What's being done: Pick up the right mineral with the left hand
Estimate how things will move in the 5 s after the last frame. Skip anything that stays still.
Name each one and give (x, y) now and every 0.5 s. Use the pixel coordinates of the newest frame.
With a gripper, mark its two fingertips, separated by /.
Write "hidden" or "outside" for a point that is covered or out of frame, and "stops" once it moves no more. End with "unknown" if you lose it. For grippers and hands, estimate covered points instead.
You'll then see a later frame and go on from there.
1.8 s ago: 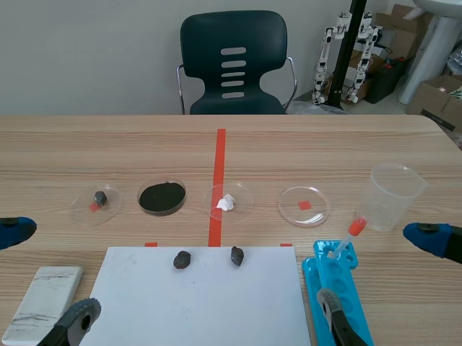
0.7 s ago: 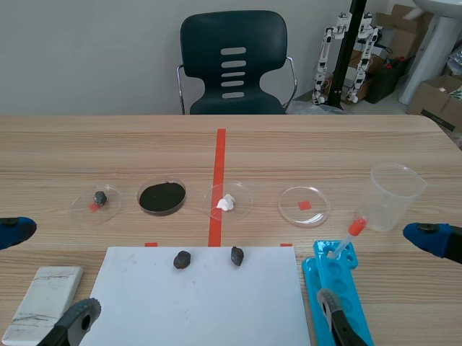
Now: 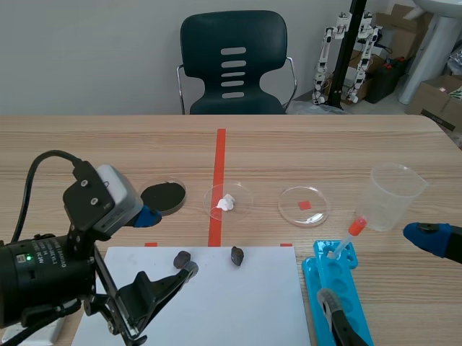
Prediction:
robot's left gripper: (155, 221)/(184, 260) (198, 219)/(223, 253) (217, 225)/(242, 255) (219, 233)/(243, 261) (226, 242)/(247, 268) (232, 250)/(237, 256) (235, 249)/(243, 259) (229, 242)/(250, 266) (241, 237)/(264, 262) (238, 231)/(262, 254) (237, 239)/(251, 253)

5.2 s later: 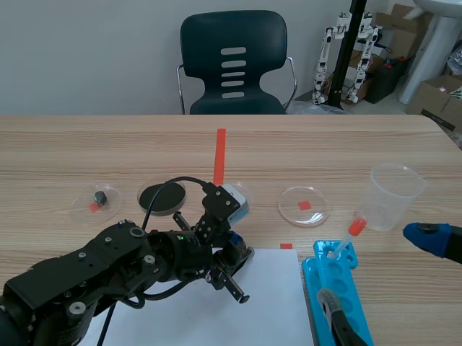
dark mineral rock: (241, 249) (239, 247) (195, 214) (134, 213) (118, 254) (113, 290) stops
robot's left gripper: (241, 243)/(247, 249) (240, 240)/(245, 246) (207, 207)/(213, 214) (113, 195)/(120, 202) (121, 241)/(129, 252) (117, 277)/(124, 289) stops

